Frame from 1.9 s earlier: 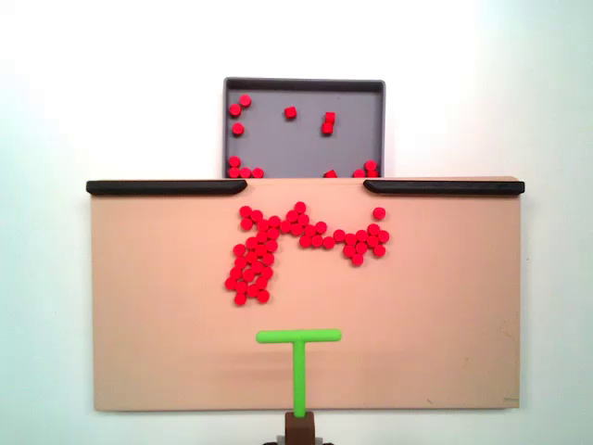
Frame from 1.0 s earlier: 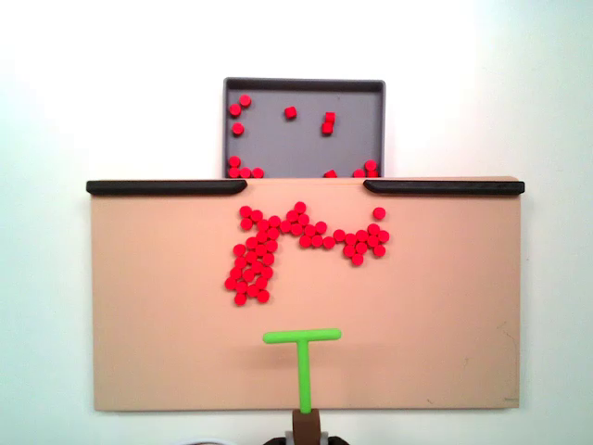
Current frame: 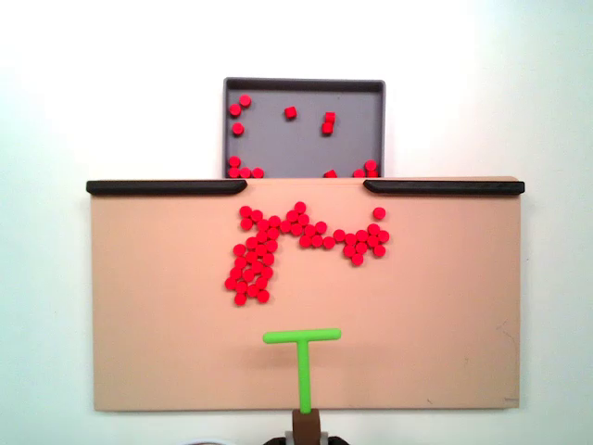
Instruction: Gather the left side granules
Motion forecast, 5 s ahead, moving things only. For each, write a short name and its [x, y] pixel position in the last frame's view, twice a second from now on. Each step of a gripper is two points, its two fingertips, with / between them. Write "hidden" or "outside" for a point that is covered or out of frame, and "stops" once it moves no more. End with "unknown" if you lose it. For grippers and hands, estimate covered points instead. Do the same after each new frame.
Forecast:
green T-shaped pusher: [304, 361] [305, 361] [330, 362] [346, 372] [294, 391] [253, 376] [211, 356] [188, 323] [175, 301] [180, 296] [194, 295]
robot gripper: [295, 413]/[318, 412] [295, 413]/[318, 412] [314, 412]/[337, 414] [313, 413]/[334, 423] [251, 421]/[267, 437] [204, 394]/[214, 412] [159, 364]/[166, 384] [136, 326]/[141, 345] [125, 299]/[128, 319] [132, 292]/[134, 311] [147, 290]/[149, 309]

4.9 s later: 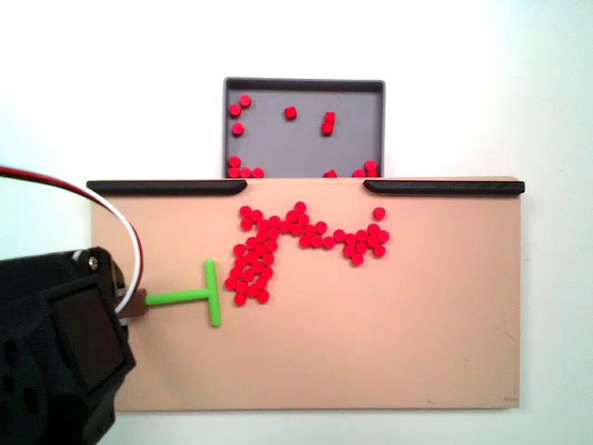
green T-shaped pusher: [192, 295] [202, 295] [211, 294] [218, 292] [226, 288] [235, 284] [243, 281] [252, 279] [259, 277] [262, 276] [249, 272]
cluster of red granules: [253, 267] [255, 267] [256, 267] [261, 267] [267, 267] [272, 266] [279, 265] [285, 264] [289, 264] stops
robot gripper: [145, 290]/[146, 310] [155, 289]/[157, 309] [165, 288]/[167, 307] [172, 286]/[174, 305] [181, 282]/[183, 302] [189, 279]/[191, 298] [198, 275]/[199, 295] [207, 273]/[208, 292] [213, 271]/[215, 291] [216, 270]/[218, 290] [203, 269]/[205, 289]

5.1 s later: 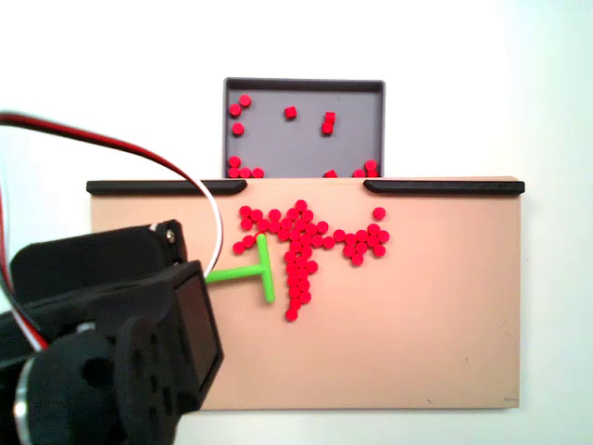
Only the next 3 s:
green T-shaped pusher: [246, 272] [235, 299] [243, 350] [272, 360] [292, 357] [301, 357] [302, 357]
robot gripper: [199, 269]/[202, 288] [182, 312]/[190, 333] [216, 397]/[238, 404] [258, 415]/[284, 416] [281, 413]/[306, 412] [288, 412]/[313, 412] [289, 412]/[315, 412]

